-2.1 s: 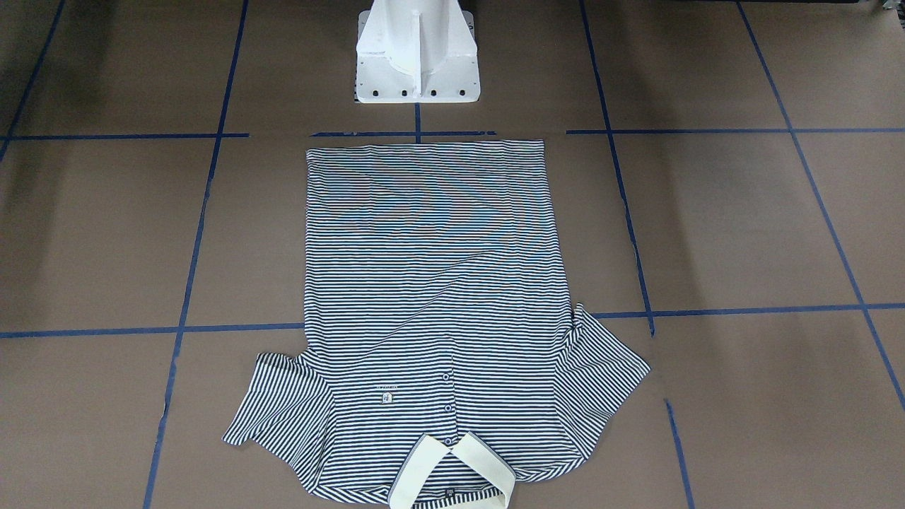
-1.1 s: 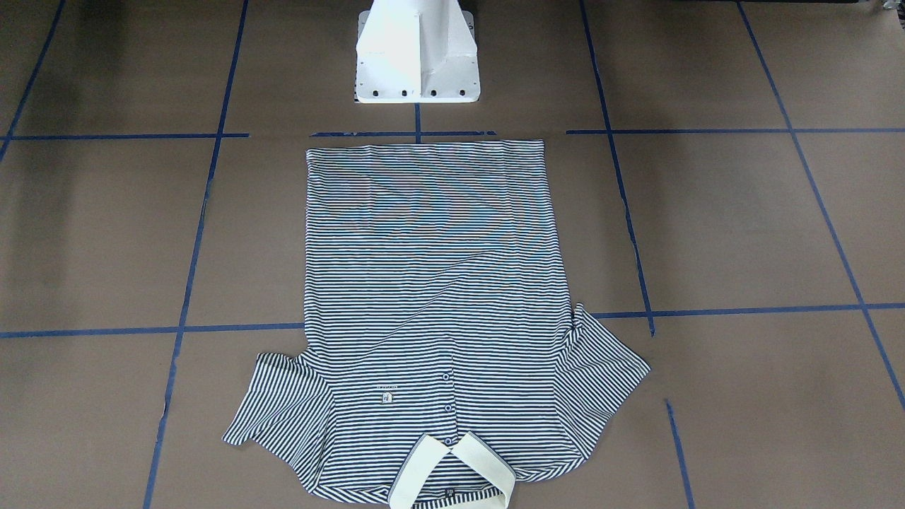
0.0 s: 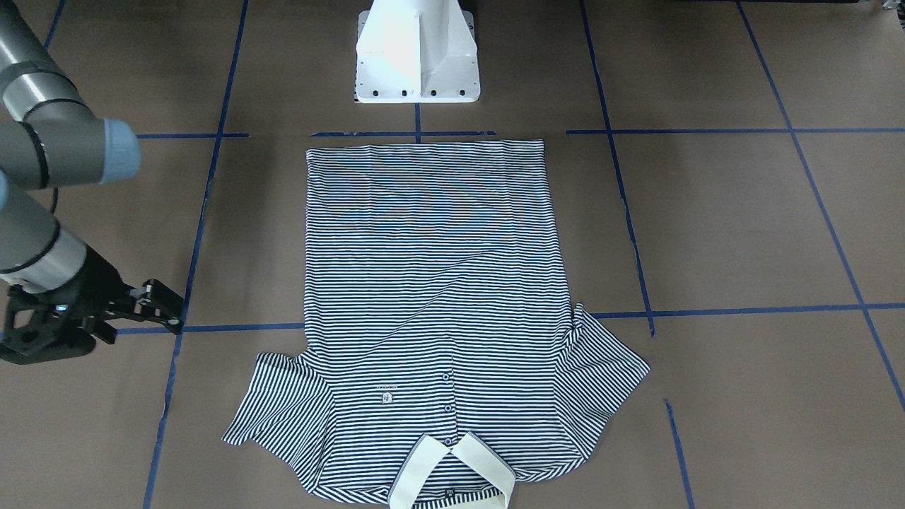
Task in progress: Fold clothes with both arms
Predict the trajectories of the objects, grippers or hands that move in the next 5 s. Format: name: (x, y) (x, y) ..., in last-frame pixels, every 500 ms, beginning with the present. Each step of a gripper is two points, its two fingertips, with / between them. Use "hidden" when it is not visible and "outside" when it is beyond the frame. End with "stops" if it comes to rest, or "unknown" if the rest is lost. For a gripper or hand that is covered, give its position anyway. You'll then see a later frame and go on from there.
robot's right gripper: (209, 346)/(151, 354) (248, 390)/(191, 397) (273, 422)/(214, 429) (258, 428)/(199, 437) (253, 430)/(195, 438) (259, 430)/(204, 438) (258, 431)/(219, 437) (248, 434)/(238, 436) (261, 437)/(260, 437) (338, 391)/(336, 391) (373, 401)/(372, 402)

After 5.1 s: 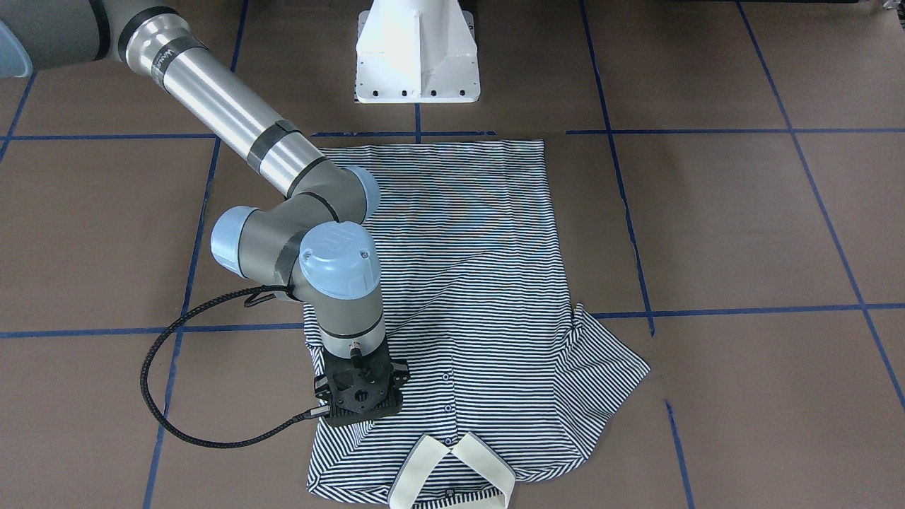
robot's left gripper: outside outside outside (872, 309)/(807, 300) (732, 338)/(680, 345) (673, 361)/(625, 372) (661, 371)/(617, 381) (656, 372)/(619, 381) (641, 378)/(628, 381) (609, 377)/(608, 377) (555, 379)/(554, 379)
robot's right gripper: (371, 410)/(370, 410) (377, 426)/(374, 427) (422, 405)/(372, 418) (415, 359)/(355, 371) (362, 308)/(298, 310) (339, 288)/(276, 291) (342, 289)/(279, 293) (343, 289)/(280, 293) (342, 290)/(280, 294) (337, 293)/(275, 296) (331, 295)/(269, 298)

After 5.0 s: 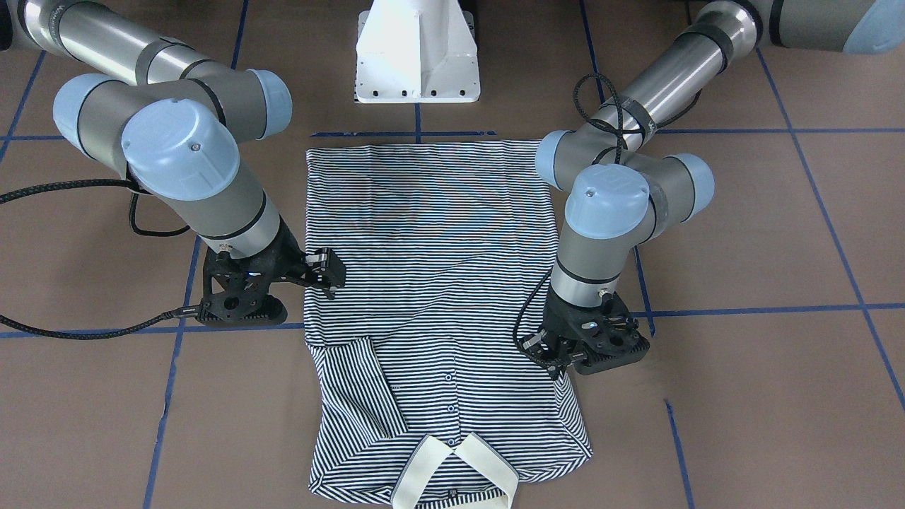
robot's left gripper: (557, 378)/(555, 379) (528, 387)/(527, 388) (514, 387)/(512, 388) (519, 381)/(481, 388) (532, 343)/(479, 347) (567, 273)/(512, 274) (570, 259)/(516, 260) (571, 260)/(517, 260) (570, 259)/(516, 259) stops
robot's right gripper: (331, 295)/(270, 298) (326, 298)/(266, 302) (326, 298)/(266, 302) (327, 298)/(267, 302) (330, 287)/(271, 289) (335, 225)/(282, 226) (372, 188)/(322, 187) (377, 175)/(329, 175) (364, 175)/(317, 174) (350, 168)/(304, 166) (343, 162)/(298, 160)

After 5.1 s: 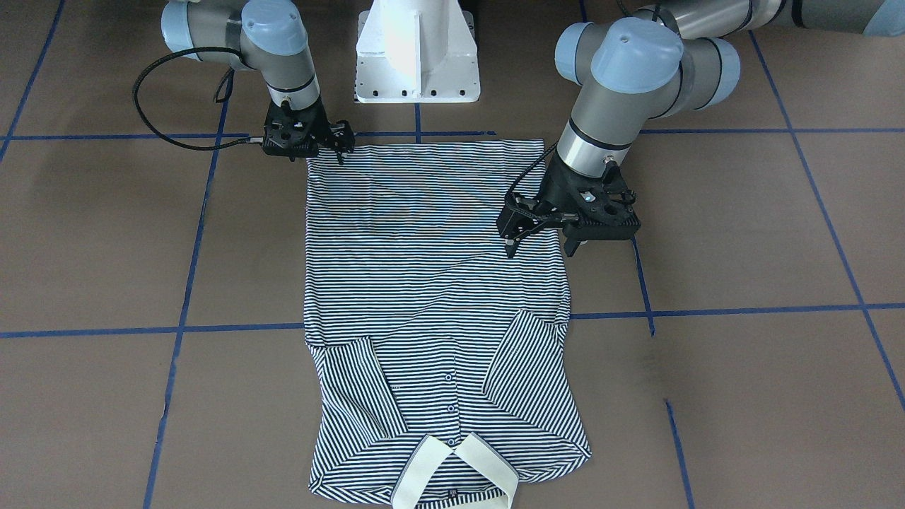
robot's left gripper: (565, 256)/(510, 256) (564, 256)/(509, 256) (564, 256)/(509, 255) (564, 256)/(509, 255) (562, 256)/(507, 255) (555, 221)/(506, 222) (544, 155)/(504, 162) (540, 138)/(506, 153) (544, 139)/(511, 154) (542, 140)/(513, 154) (530, 146)/(519, 151)
robot's right gripper: (341, 162)/(297, 159) (335, 162)/(291, 159) (329, 162)/(295, 159) (322, 162)/(304, 160) (318, 158)/(317, 158) (327, 153)/(326, 153) (333, 149)/(331, 149) stops

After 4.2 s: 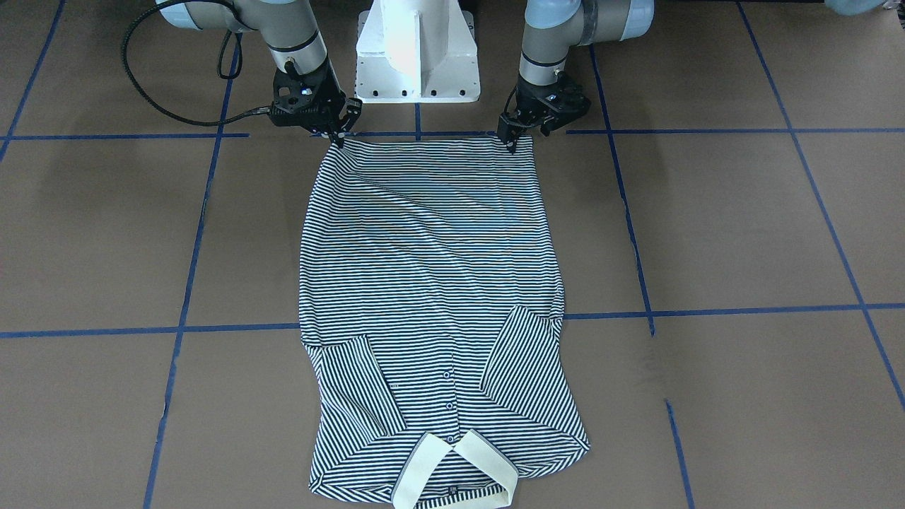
striped polo shirt: (438, 324) (438, 324) (438, 324) (438, 304) (436, 265) (437, 261) (440, 283) (443, 303) (446, 311) (448, 316) (451, 320)
robot's left gripper: (544, 139)/(511, 155) (540, 141)/(514, 154) (527, 146)/(520, 149) (521, 137)/(520, 137) (512, 96)/(511, 96) (520, 61)/(519, 61) (540, 103)/(539, 103) (556, 178)/(555, 179) (582, 252)/(580, 252) (594, 315)/(593, 316) (595, 331)/(593, 332)
robot's right gripper: (341, 146)/(340, 146) (340, 147)/(338, 147) (339, 148)/(338, 148) (338, 144)/(336, 144) (322, 109)/(321, 109) (317, 78)/(316, 78) (326, 137)/(324, 138) (303, 227)/(301, 228) (317, 304)/(315, 304) (321, 358)/(320, 358) (328, 391)/(326, 392)

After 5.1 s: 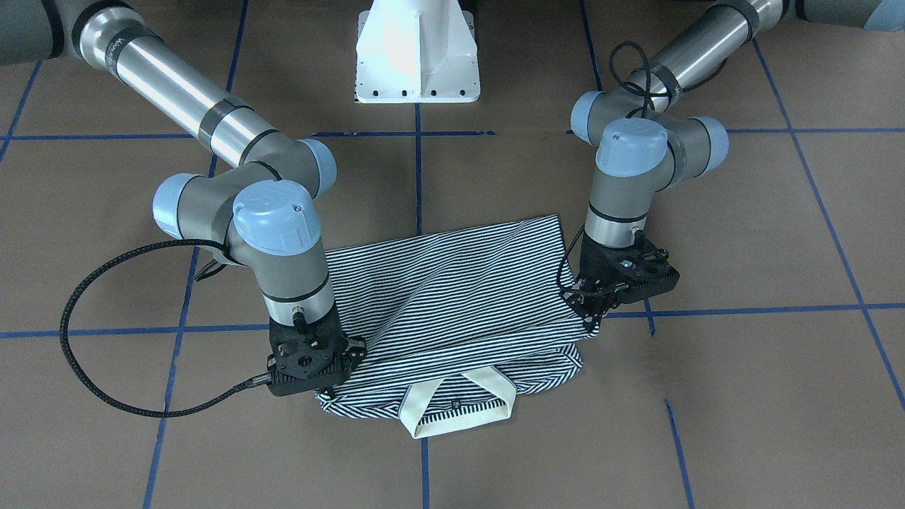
robot's left gripper: (592, 333)/(591, 333) (594, 345)/(593, 346) (599, 354)/(598, 354) (598, 356)/(597, 356) (593, 356)/(592, 356) (603, 354)/(583, 360) (613, 338)/(563, 351) (604, 329)/(552, 340) stops
robot's right gripper: (330, 395)/(328, 396) (327, 400)/(326, 401) (325, 401)/(324, 402) (326, 402)/(324, 403) (329, 402)/(327, 403) (341, 395)/(320, 400) (326, 341)/(271, 352) (326, 293)/(276, 300) (342, 275)/(297, 282) (344, 272)/(301, 279) (336, 273)/(304, 279)

